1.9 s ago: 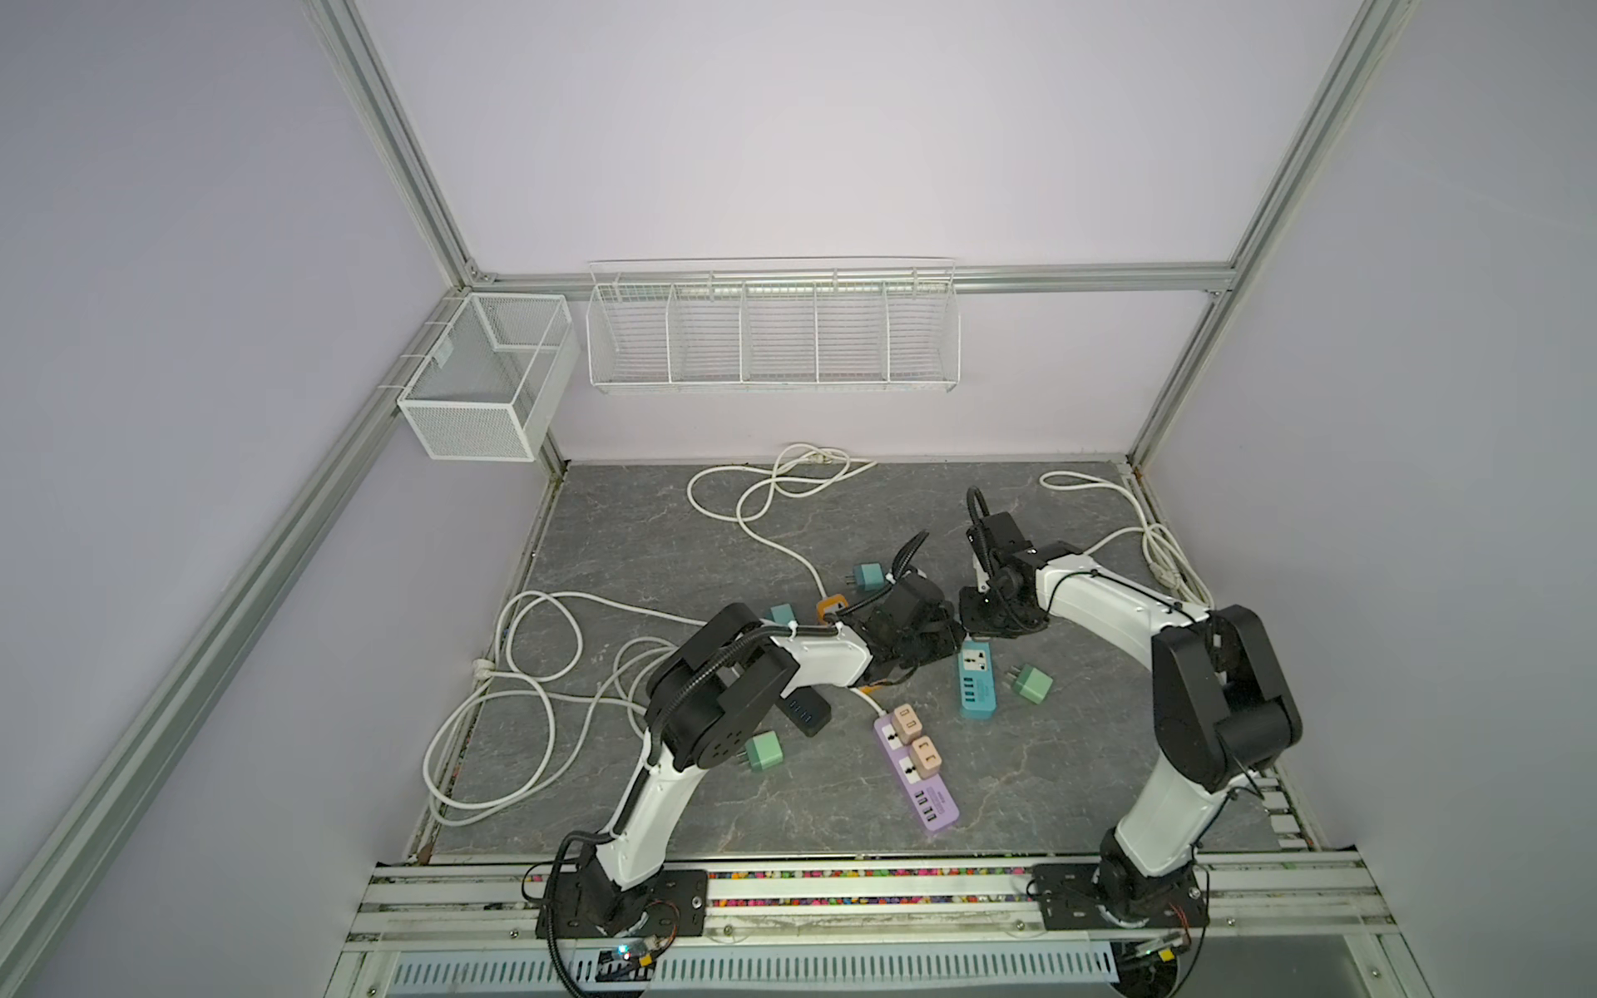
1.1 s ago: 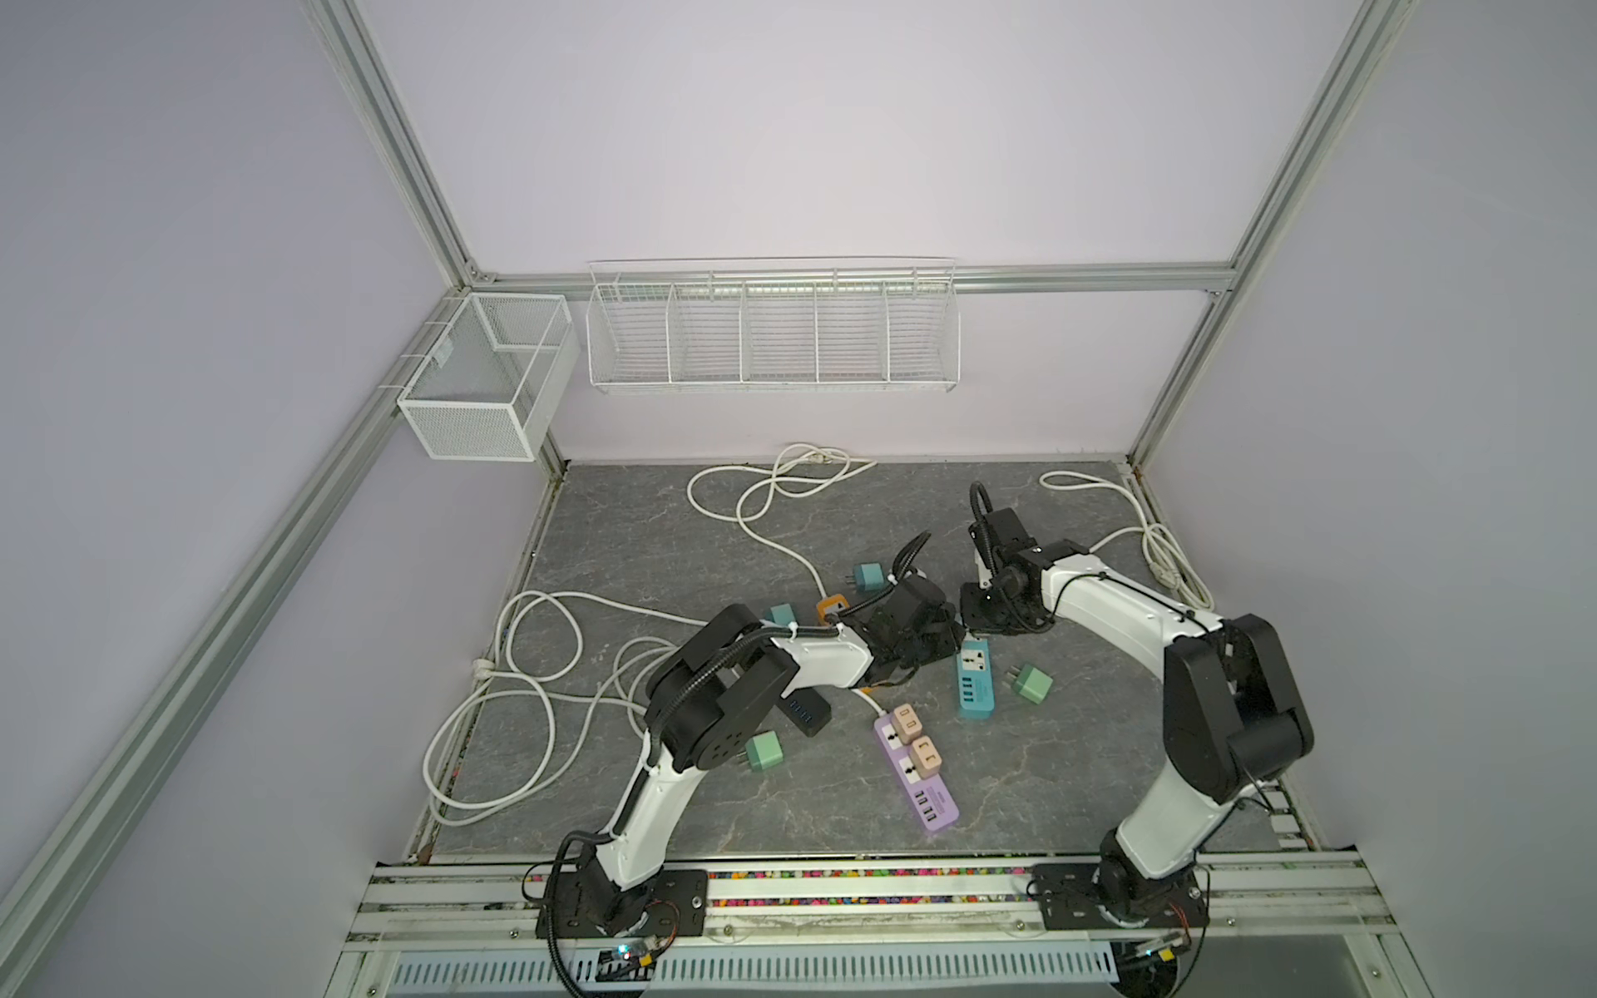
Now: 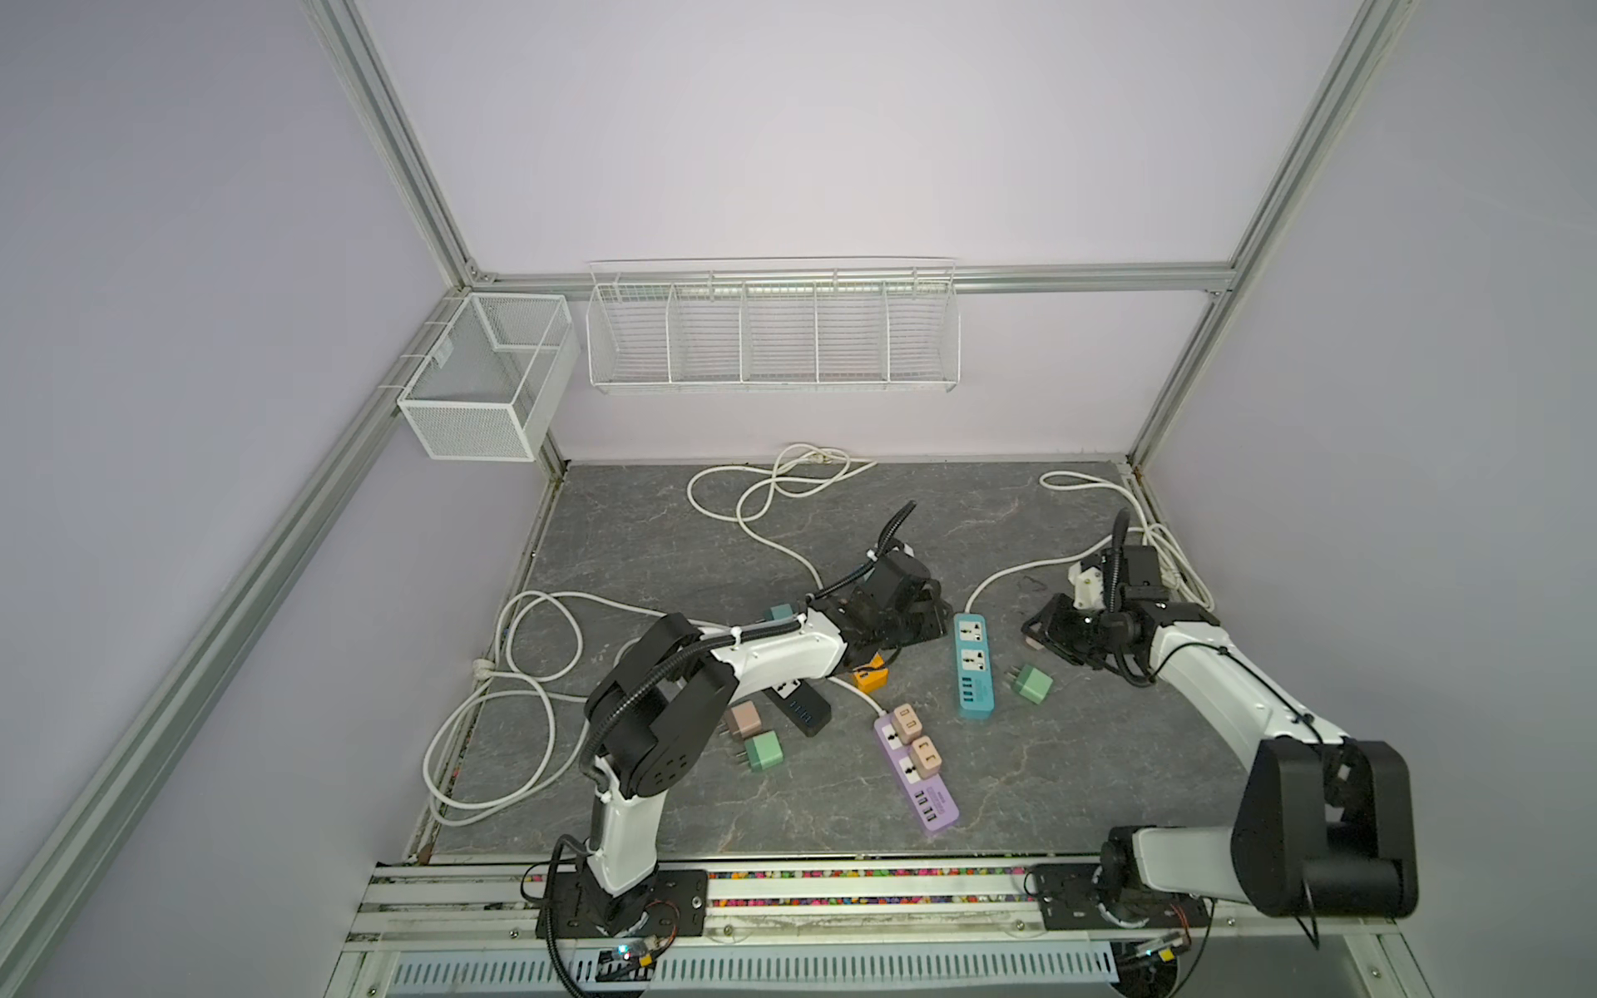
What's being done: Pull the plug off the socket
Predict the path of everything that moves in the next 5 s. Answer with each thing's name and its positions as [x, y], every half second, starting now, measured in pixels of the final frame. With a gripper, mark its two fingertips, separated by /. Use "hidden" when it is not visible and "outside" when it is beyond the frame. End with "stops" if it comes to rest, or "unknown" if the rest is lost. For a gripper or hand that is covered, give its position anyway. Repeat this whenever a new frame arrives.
pink plug: [923, 753] [923, 753] [923, 753] [923, 753] [923, 753] [923, 753] [923, 753] [923, 753] [923, 753] [950, 740] [966, 719]
purple power strip: [916, 771] [916, 771] [916, 771] [916, 771] [916, 771] [916, 771] [916, 771] [916, 771] [916, 771] [942, 758] [961, 737]
robot's left gripper: [932, 618]/[954, 612] [909, 633]/[936, 627] [898, 633]/[928, 625] [896, 632]/[929, 623] [894, 631]/[927, 621] [883, 630]/[918, 620] [854, 668]/[889, 655] [845, 723]/[874, 709] [870, 738]/[890, 728] [901, 725]/[914, 718] [915, 692]/[925, 688]
robot's right gripper: [1023, 629]/[1036, 638] [1024, 610]/[1035, 620] [1017, 612]/[1027, 623] [1016, 617]/[1028, 629] [1018, 617]/[1040, 639] [1021, 615]/[1054, 641] [964, 635]/[1007, 646] [935, 679]/[983, 672] stops

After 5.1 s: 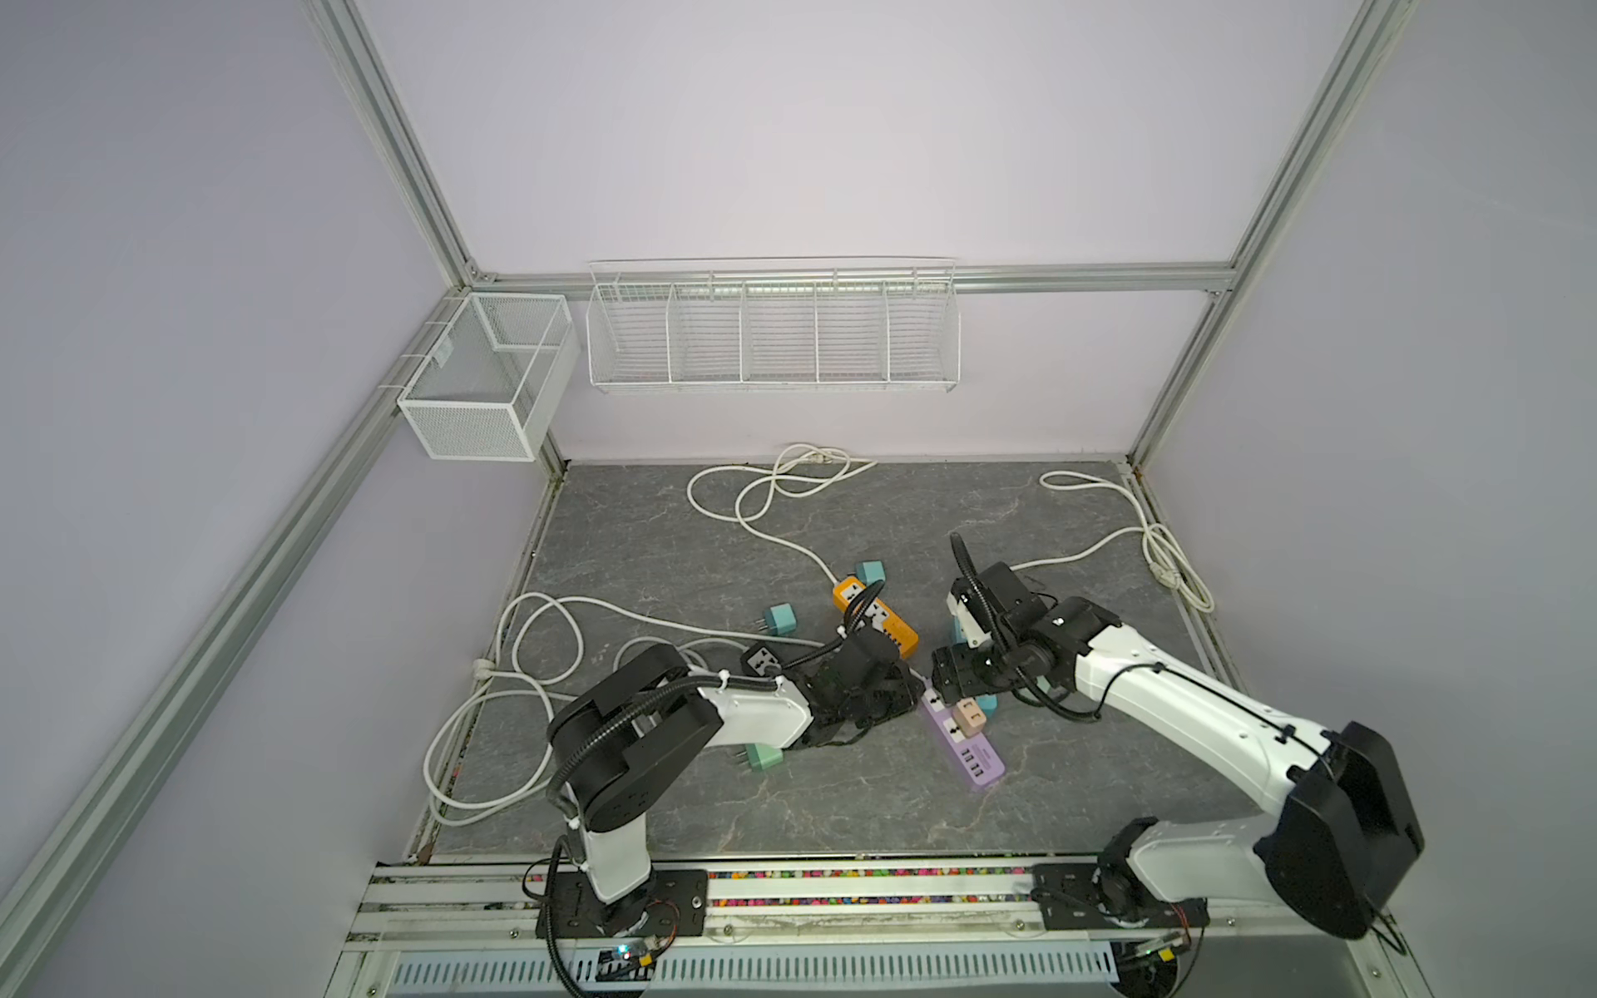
robot's right gripper: [935, 682]/[986, 672] [930, 680]/[965, 669] [931, 689]/[960, 679] [929, 694]/[948, 687] [920, 690]/[936, 685] [919, 690]/[936, 685] [920, 690]/[937, 684] [924, 687]/[940, 682] [928, 685]/[944, 680] [931, 680]/[947, 675] [941, 656]/[958, 653]

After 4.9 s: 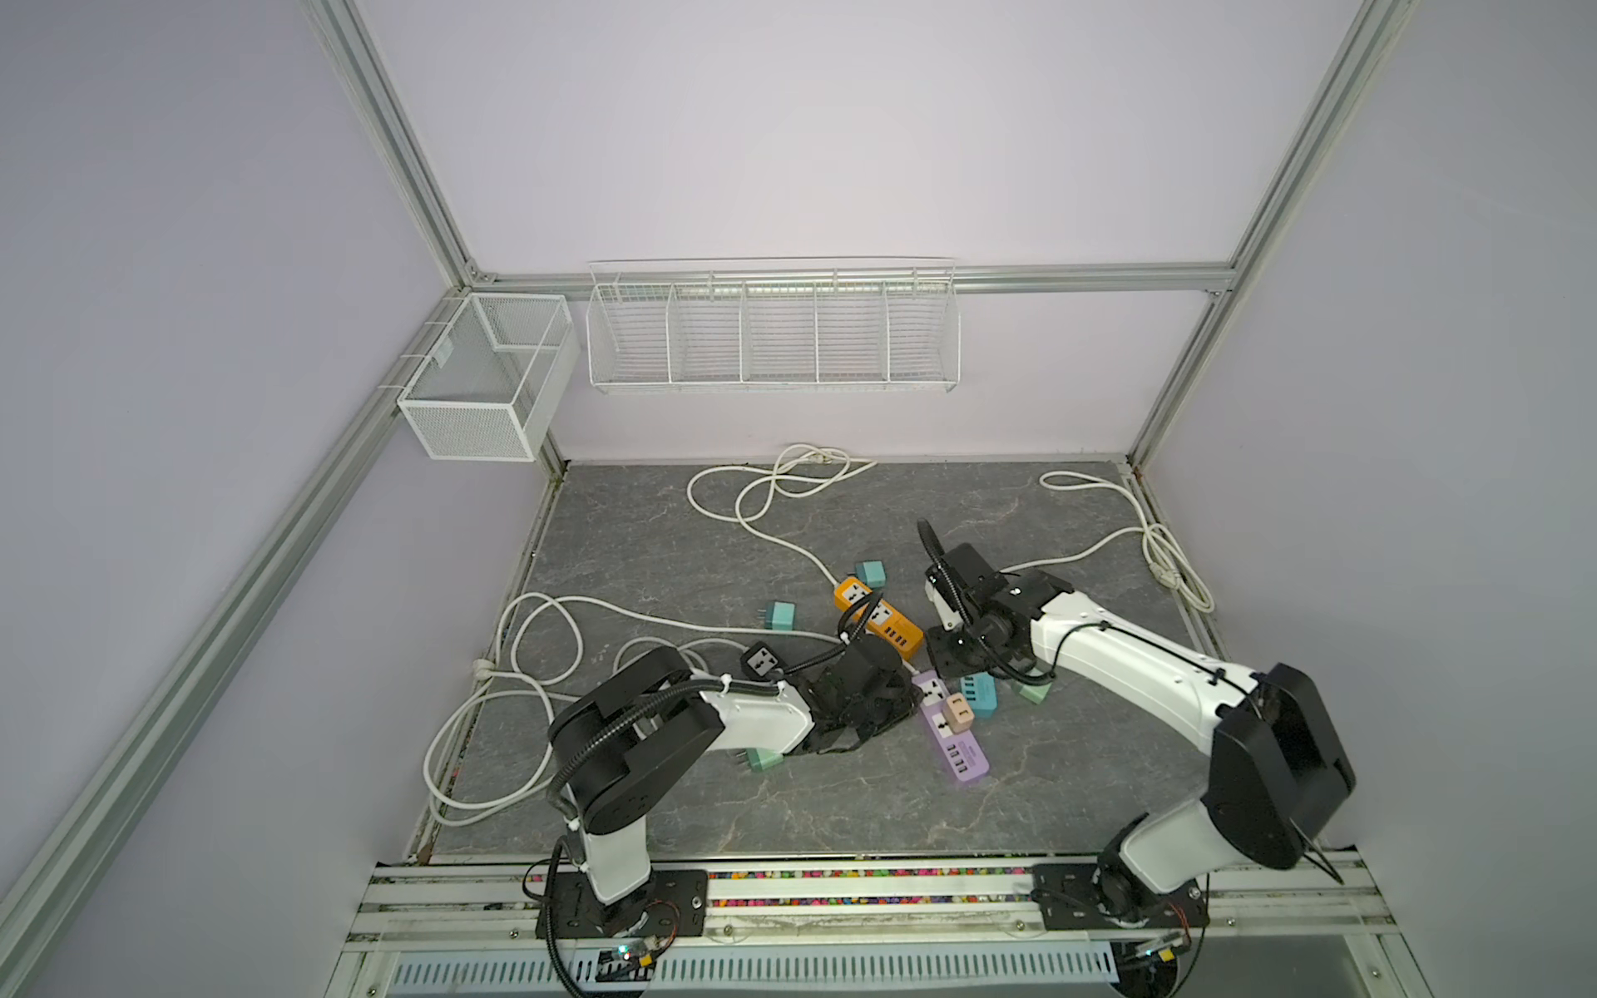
pink plug: hidden [956, 601] [944, 596] [929, 588] stops
robot's left gripper: [914, 703]/[923, 697] [910, 693]/[923, 687] [886, 646]/[903, 639] [865, 634]/[887, 627] [854, 638]/[879, 630] [855, 640]/[879, 631] [856, 643]/[881, 634] [869, 655]/[894, 644] [900, 690]/[924, 679] [907, 700]/[931, 688] [911, 707]/[933, 695]
robot's right gripper: [937, 663]/[954, 659] [954, 616]/[970, 617] [931, 583]/[945, 588] [919, 581]/[931, 587] [912, 577]/[924, 583] [915, 575]/[934, 585] [919, 571]/[950, 586] [926, 569]/[965, 580] [930, 634]/[976, 633] [949, 705]/[995, 694] [949, 719]/[982, 710]

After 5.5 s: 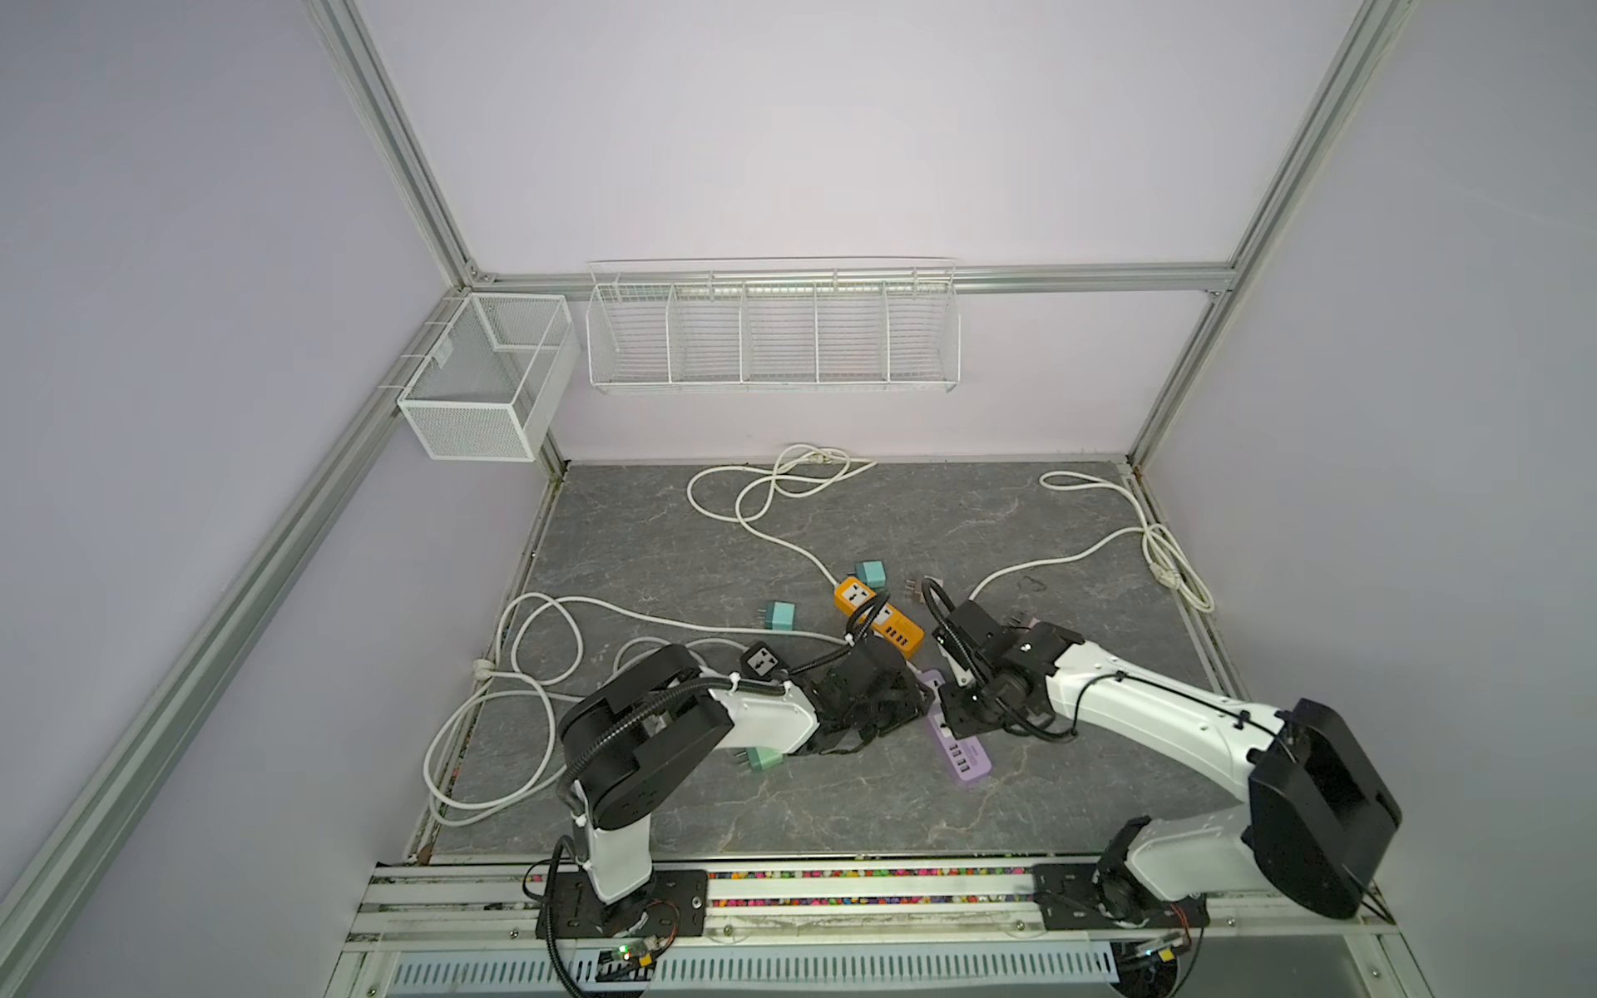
robot's left gripper: [912, 709]/[933, 697] [913, 711]/[934, 700] [913, 714]/[934, 703] [913, 715]/[933, 705] [915, 715]/[933, 706] [917, 716]/[935, 707] [923, 716]/[940, 708] [926, 724]/[943, 716] [927, 725]/[944, 718] stops

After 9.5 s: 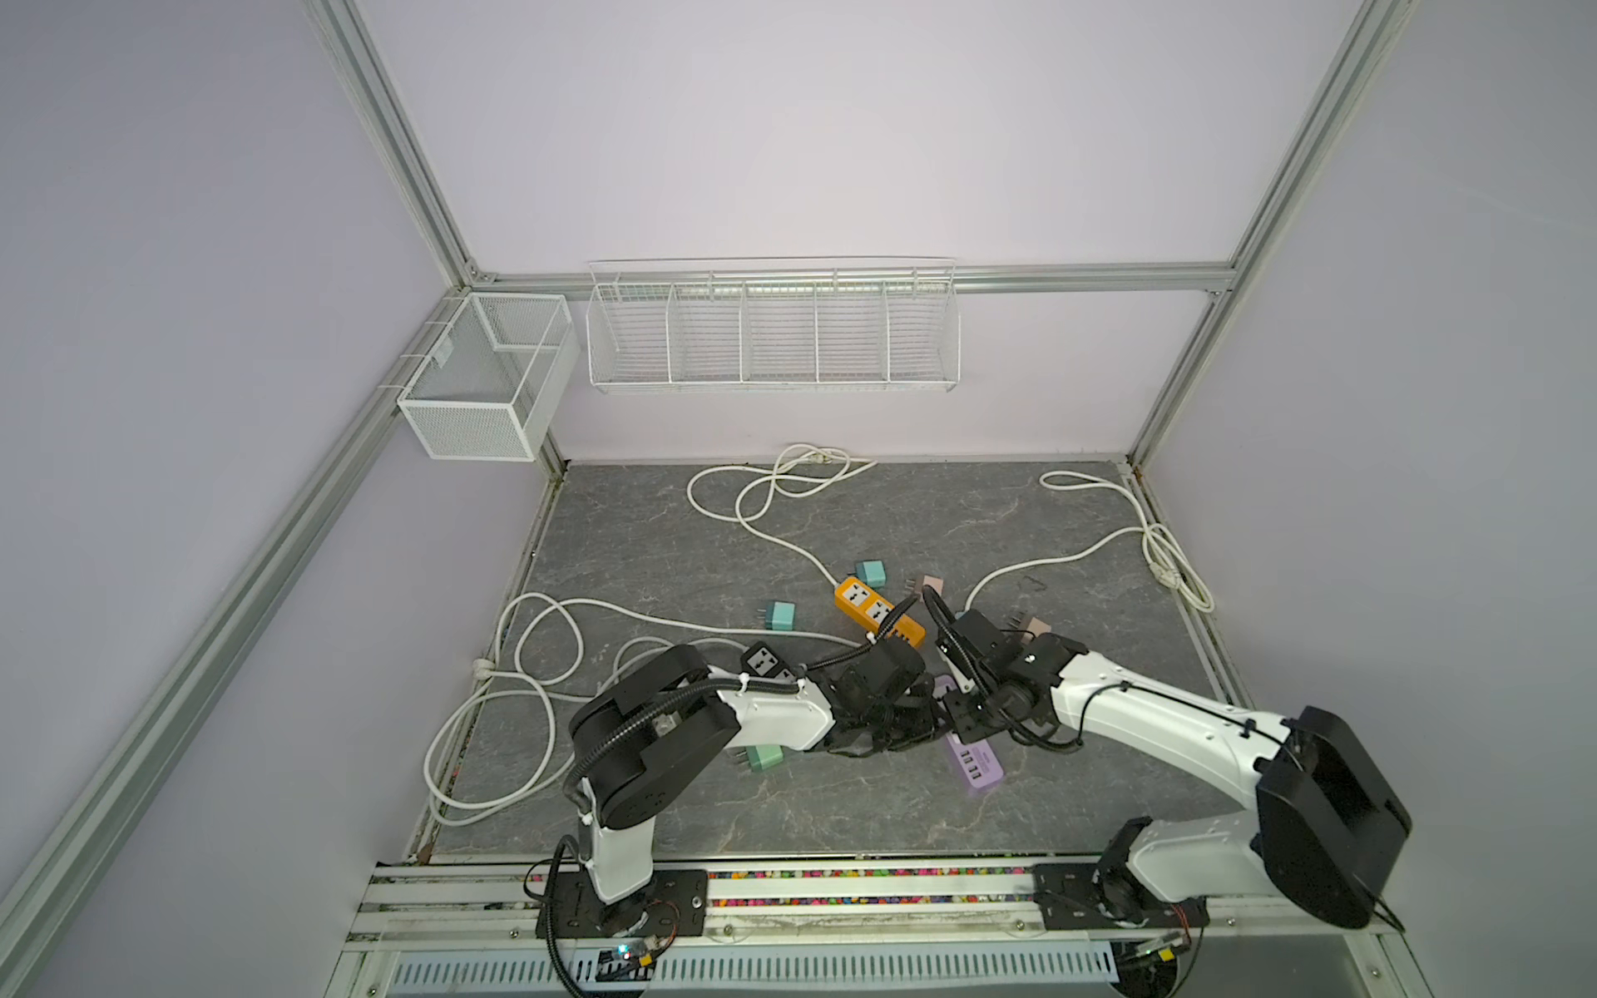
pink plug: hidden hidden hidden hidden hidden hidden [906, 669] [868, 696] stops
robot's left gripper: [934, 736]/[948, 731] [936, 734]/[949, 730] [937, 735]/[950, 730] [937, 735]/[950, 730] [939, 730]/[952, 725] [888, 705]/[903, 699] [810, 686]/[828, 679] [771, 697]/[792, 688] [771, 698]/[791, 689] [765, 692]/[786, 683] [673, 626]/[715, 598]
robot's right gripper: [959, 721]/[976, 714] [962, 719]/[978, 713] [963, 718]/[979, 711] [966, 713]/[982, 707] [973, 691]/[990, 688] [954, 677]/[968, 676] [889, 664]/[901, 664] [854, 696]/[866, 696] [852, 699]/[875, 698] [855, 685]/[895, 680] [939, 569]/[990, 569]

